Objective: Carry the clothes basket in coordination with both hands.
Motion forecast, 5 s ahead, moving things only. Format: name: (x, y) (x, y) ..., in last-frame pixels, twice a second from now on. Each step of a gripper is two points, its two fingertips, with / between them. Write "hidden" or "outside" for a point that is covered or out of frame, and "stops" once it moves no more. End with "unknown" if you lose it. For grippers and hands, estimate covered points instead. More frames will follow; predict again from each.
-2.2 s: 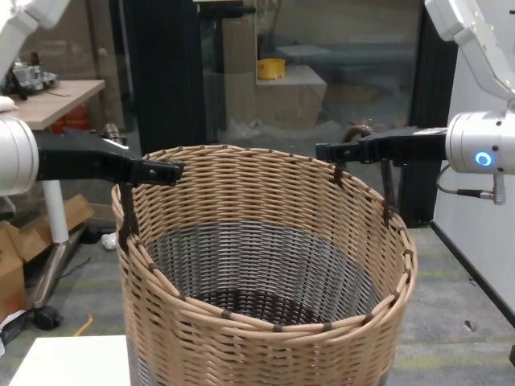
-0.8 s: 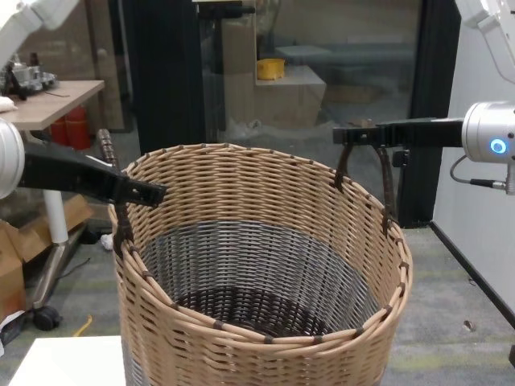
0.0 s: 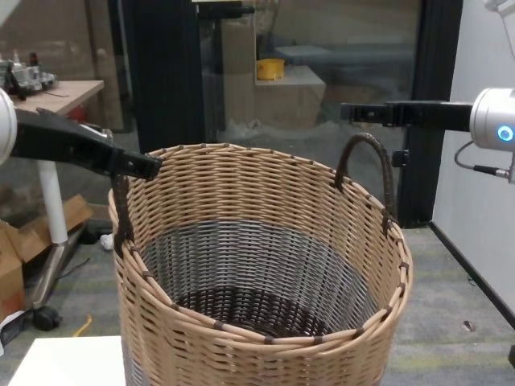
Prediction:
woven clothes basket: (260, 285) (260, 285) (260, 285) (260, 285) (260, 285) (260, 285) (247, 286) (98, 299) hidden hidden hidden
robot's left gripper: (105, 119)/(162, 148) (113, 85)/(170, 116) (127, 35)/(186, 68) outside/(210, 10) outside outside outside stops
robot's right gripper: (339, 111)/(381, 112) (343, 96)/(385, 98) (353, 67)/(397, 71) (371, 35)/(416, 40) (377, 25)/(424, 32) (376, 27)/(422, 33) stops

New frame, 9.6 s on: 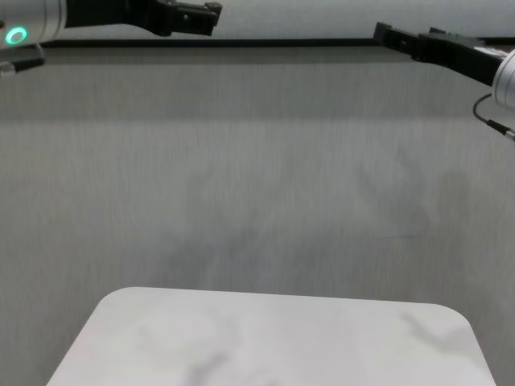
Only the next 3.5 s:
robot's left gripper: outside outside/(220, 3) (170, 13)/(227, 42) (172, 53)/(226, 80) (143, 70)/(203, 84) (129, 104)/(189, 111) (136, 105)/(194, 119) (136, 103)/(194, 116)
robot's right gripper: (374, 29)/(421, 35) (371, 37)/(417, 42) (351, 78)/(395, 81) (338, 109)/(381, 110) (340, 110)/(383, 111) (346, 107)/(389, 110) stops

